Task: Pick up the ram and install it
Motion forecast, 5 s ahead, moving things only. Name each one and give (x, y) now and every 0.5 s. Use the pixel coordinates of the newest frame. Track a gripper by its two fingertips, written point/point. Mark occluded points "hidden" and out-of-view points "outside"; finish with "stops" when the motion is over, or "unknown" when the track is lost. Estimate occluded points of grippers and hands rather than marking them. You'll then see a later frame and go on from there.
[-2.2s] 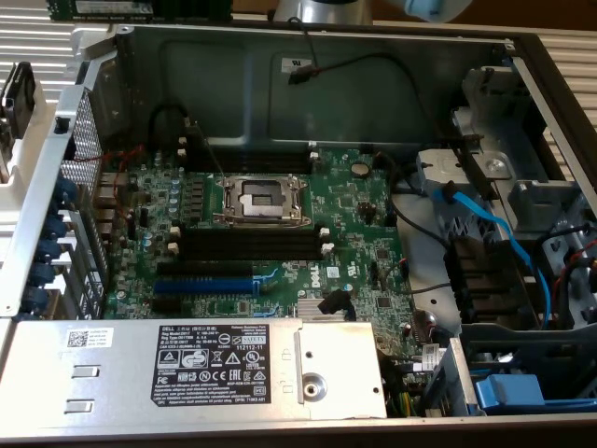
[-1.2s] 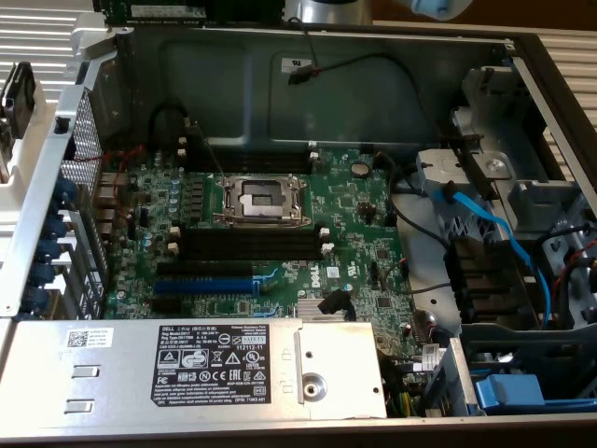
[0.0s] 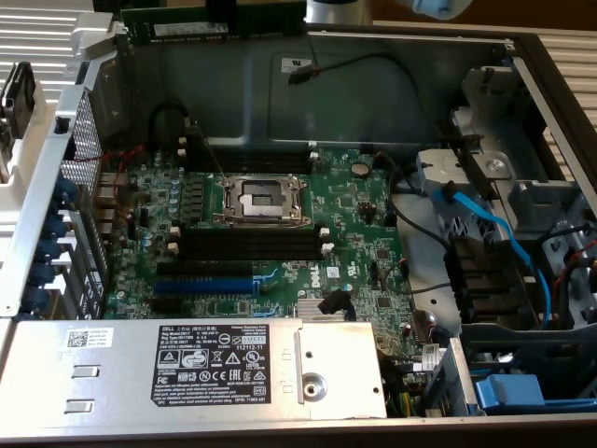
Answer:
green RAM stick: (215, 23) (219, 27) (225, 32) (232, 39) (239, 45) (245, 51) (248, 54) (262, 62) (270, 69) (271, 74) (272, 80)
gripper: (221, 17)/(221, 19) (224, 21)/(224, 23) (231, 23)/(231, 26) (240, 30)/(240, 32) (246, 39)/(246, 41) (247, 44)/(247, 46) (257, 49)/(257, 51) (271, 55)/(271, 58) (282, 62)/(282, 64) (284, 67)/(284, 69) (280, 71)/(280, 74)

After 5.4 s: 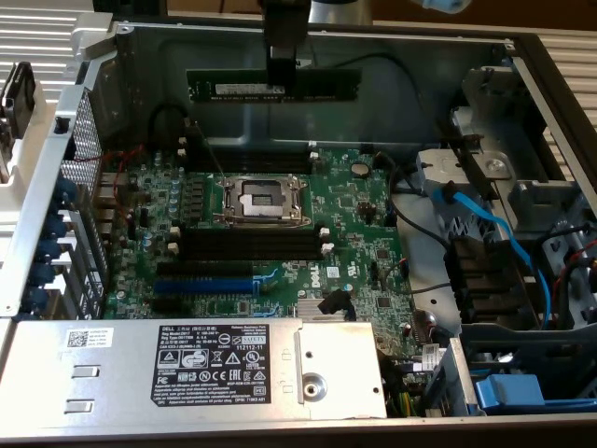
green RAM stick: (273, 85) (271, 95) (267, 99) (265, 100) (265, 100) (265, 100) (265, 100) (261, 100) (257, 99) (257, 97) (257, 105)
gripper: (279, 79)/(279, 81) (275, 89)/(275, 91) (270, 93)/(270, 95) (270, 93)/(270, 95) (270, 93)/(270, 95) (269, 92)/(270, 95) (269, 92)/(270, 95) (266, 93)/(266, 95) (263, 93)/(263, 95) (262, 91)/(262, 93) (262, 98)/(262, 101)

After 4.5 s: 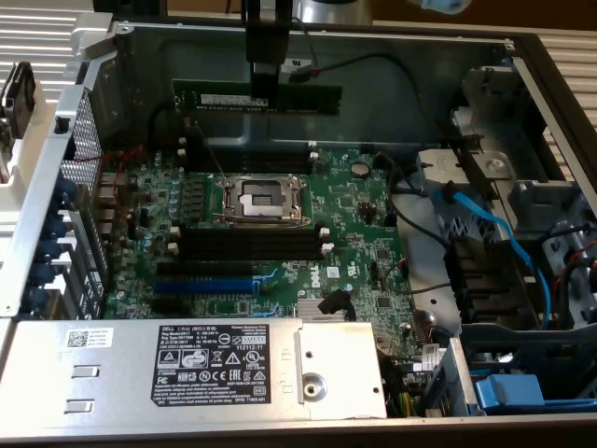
green RAM stick: (257, 97) (257, 105) (257, 112) (257, 120) (257, 128) (257, 133) (257, 137) (258, 141) (262, 148) (263, 158) (262, 170)
gripper: (262, 91)/(262, 93) (262, 98)/(262, 101) (262, 107)/(262, 109) (262, 115)/(262, 117) (261, 122)/(261, 124) (261, 128)/(261, 130) (261, 132)/(261, 134) (264, 136)/(264, 139) (268, 140)/(268, 142) (268, 151)/(268, 153) (267, 163)/(267, 165)

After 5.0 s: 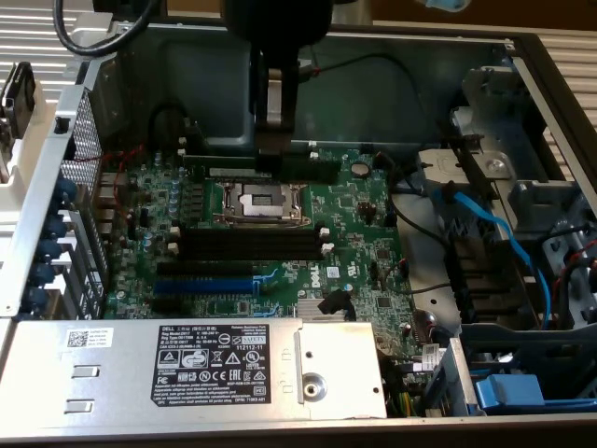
green RAM stick: (262, 170) (260, 179) (258, 188) (256, 197) (254, 206) (254, 212) (254, 216) (254, 219) stops
gripper: (267, 163)/(267, 165) (265, 173)/(265, 176) (260, 185)/(260, 188) (259, 200)/(259, 202) (259, 202)/(259, 204) (258, 204)/(258, 206) (258, 208)/(258, 210) (258, 215)/(258, 217) stops

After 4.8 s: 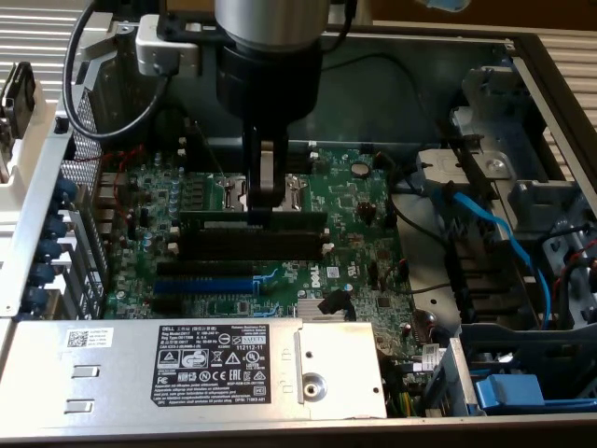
gripper: (258, 218)/(258, 220) (258, 220)/(258, 222) (258, 223)/(258, 225) (258, 223)/(258, 226) (258, 224)/(258, 227) (257, 226)/(257, 228) stops

